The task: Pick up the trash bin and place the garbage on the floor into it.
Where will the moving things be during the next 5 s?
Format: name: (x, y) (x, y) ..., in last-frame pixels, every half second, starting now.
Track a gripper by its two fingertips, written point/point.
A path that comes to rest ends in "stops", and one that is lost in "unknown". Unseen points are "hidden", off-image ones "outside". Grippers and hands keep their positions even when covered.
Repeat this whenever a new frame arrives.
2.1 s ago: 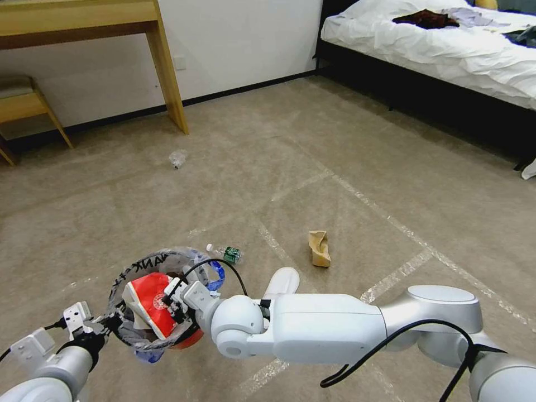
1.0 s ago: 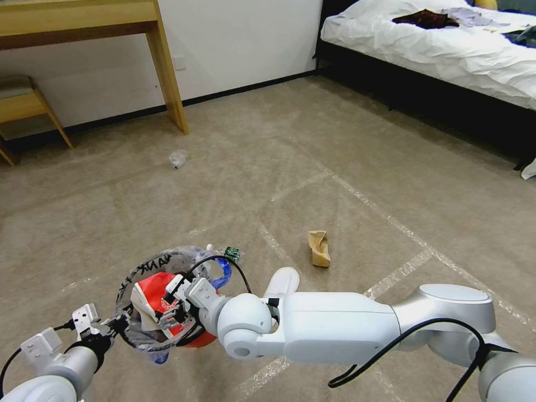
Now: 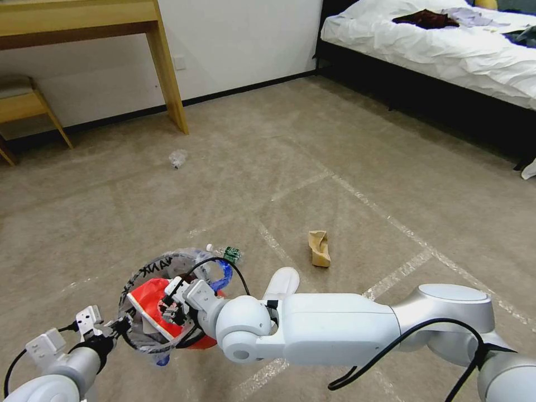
red trash bin with plastic liner: (172, 303) (175, 303) (177, 301) (170, 301) (158, 304) (160, 306) (160, 307) (157, 305) (152, 304) (145, 307) (138, 311)
red and white paper bag: (161, 308) (159, 309) (159, 307) (163, 305) (170, 306) (170, 309) (170, 310) (167, 308) (163, 308) (156, 310) (149, 314)
robot's left gripper: (127, 307)/(127, 306) (130, 307)/(130, 306) (130, 305)/(131, 305) (116, 313)/(116, 312) (125, 309)/(125, 309) (127, 309)/(127, 309) (126, 310)/(126, 310) (122, 308)/(122, 308) (114, 308)/(114, 308) (109, 309)/(109, 309) (99, 313)/(100, 313)
robot's right gripper: (181, 285)/(163, 306) (178, 289)/(168, 300) (177, 285)/(167, 296) (176, 278)/(166, 288) (171, 283)/(161, 293) (168, 274)/(150, 291) (174, 215)/(140, 237) (246, 171)/(211, 185) (329, 139)/(292, 146) (427, 156)/(383, 157) (430, 199)/(386, 198)

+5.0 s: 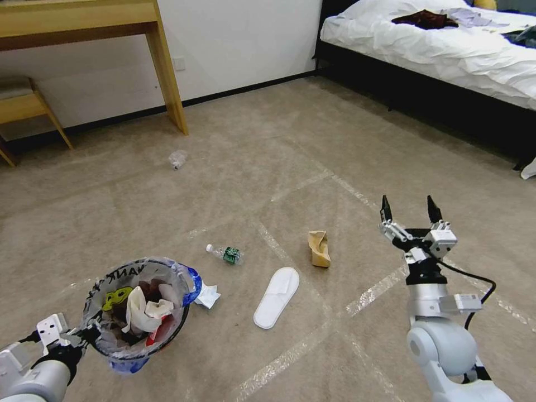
red trash bin with plastic liner: (138, 311) (137, 311) (135, 313) (132, 315) stops
red and white paper bag: (149, 314) (148, 314) (146, 316) (144, 317) stops
robot's left gripper: (99, 313)/(100, 313) (99, 313)/(99, 312) (97, 316)/(97, 315) (94, 319)/(95, 318) (93, 321)/(94, 320) stops
robot's right gripper: (430, 199)/(386, 198) (405, 209)/(365, 208) (342, 242)/(313, 232) (310, 281)/(283, 271) (297, 293)/(271, 284) (293, 296)/(267, 288) (288, 293)/(263, 285) (288, 292)/(264, 284) (291, 294)/(267, 286) (290, 291)/(269, 285) (285, 291)/(273, 288)

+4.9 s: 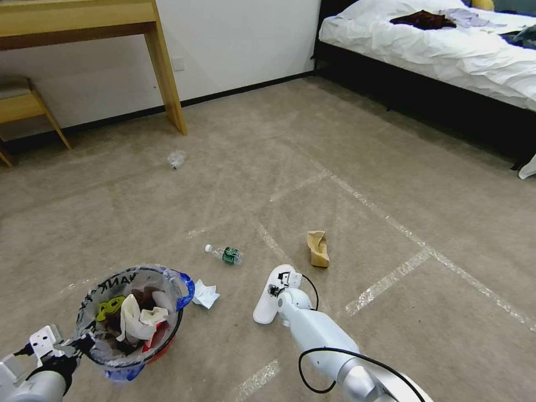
red trash bin with plastic liner: (131, 317) (132, 319) (135, 317) (139, 314) (145, 311) (150, 308) (154, 304) stops
red and white paper bag: (143, 321) (145, 321) (147, 320) (151, 317) (156, 315) (161, 312) (167, 309) stops
white slipper: (274, 294) (274, 295) (276, 291) (278, 256) (263, 199) (217, 147) (164, 175) (130, 223) (135, 243) (137, 257) (142, 268)
robot's left gripper: (93, 324)/(93, 324) (95, 324)/(95, 324) (98, 324)/(98, 324) (102, 319)/(103, 319) (108, 315)/(108, 315) (113, 312)/(113, 311) (119, 307)/(119, 306) (120, 303)/(120, 303) stops
robot's right gripper: (286, 291)/(273, 287) (279, 292)/(277, 292) (275, 289)/(275, 289) (288, 252)/(288, 252) (276, 193)/(276, 193) (229, 140)/(229, 140) (158, 170)/(158, 170) (134, 223)/(134, 223) (142, 241)/(142, 241) (141, 256)/(141, 256) (146, 265)/(146, 265)

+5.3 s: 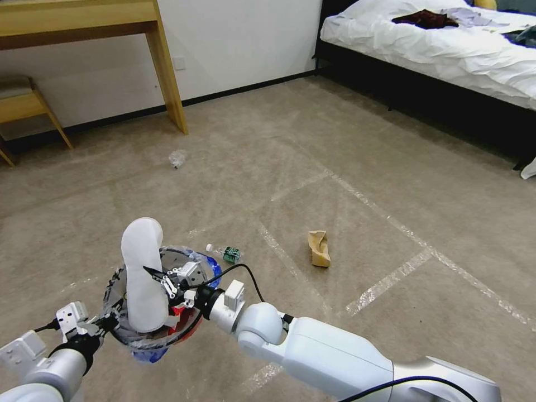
red and white paper bag: (167, 306) (166, 307) (166, 307) (165, 307) (164, 306) (164, 305) (161, 306) (154, 310) stops
white slipper: (145, 275) (144, 282) (143, 287) (144, 290) (148, 289) (147, 274) (146, 281) (148, 289) stops
robot's right gripper: (149, 266)/(149, 266) (151, 272)/(151, 272) (150, 276)/(149, 276) (151, 280)/(151, 281) (154, 277)/(154, 277) (153, 269)/(153, 269) (151, 277)/(151, 278) (153, 287)/(153, 288) (154, 290)/(154, 290) (153, 284)/(150, 289) (162, 268)/(146, 294)

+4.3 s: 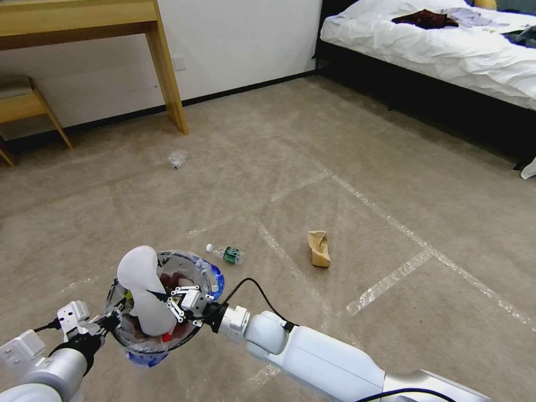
red trash bin with plastic liner: (159, 303) (157, 302) (155, 300) (155, 300) (153, 302) (147, 304) (138, 309) (137, 308) (138, 305) stops
red and white paper bag: (156, 313) (154, 311) (153, 310) (153, 310) (151, 311) (145, 314) (136, 319) (134, 318) (136, 315) stops
white slipper: (147, 291) (147, 289) (147, 288) (147, 288) (146, 290) (139, 292) (132, 296) (131, 295) (134, 291) stops
robot's left gripper: (122, 300)/(122, 300) (120, 301)/(121, 301) (119, 301)/(120, 301) (119, 301)/(120, 301) (118, 303)/(118, 303) (110, 307)/(111, 306) (100, 312)/(100, 312) (97, 312)/(97, 312) (99, 307)/(99, 307) stops
robot's right gripper: (152, 288)/(152, 288) (158, 273)/(147, 291) (172, 261)/(147, 300) (174, 256)/(150, 294) (173, 230)/(143, 267) (223, 161)/(187, 181) (376, 148)/(339, 150) (423, 182)/(382, 179) (415, 193)/(375, 190) (406, 196)/(367, 193) (403, 198)/(364, 195)

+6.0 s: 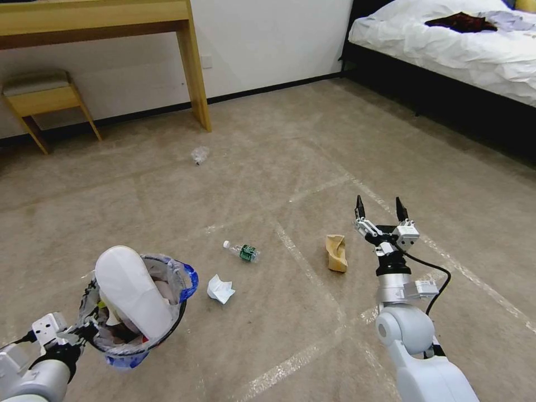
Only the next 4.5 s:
red trash bin with plastic liner: (134, 307) (132, 307) (130, 308) (128, 308) (128, 308) (128, 308) (128, 307) (120, 307) (113, 306) (111, 305)
red and white paper bag: (131, 317) (129, 317) (127, 318) (125, 318) (125, 318) (125, 318) (125, 317) (117, 317) (110, 316) (109, 315)
white slipper: (133, 291) (131, 292) (129, 293) (127, 294) (128, 294) (129, 294) (129, 293) (121, 292) (113, 292) (111, 291)
robot's left gripper: (95, 310)/(96, 310) (93, 312)/(93, 311) (90, 311)/(90, 311) (89, 312)/(89, 312) (89, 313)/(89, 313) (89, 313)/(89, 312) (89, 312)/(89, 312) (81, 312)/(82, 312) (71, 312)/(72, 312) (78, 308)/(78, 308)
robot's right gripper: (399, 200)/(361, 197) (396, 200)/(358, 198) (395, 200)/(356, 199) (395, 201)/(356, 201) (392, 203)/(354, 203) (391, 204)/(353, 203) (388, 203)/(350, 204) (381, 202)/(343, 204) (333, 204)/(300, 208) (317, 238)/(286, 245)

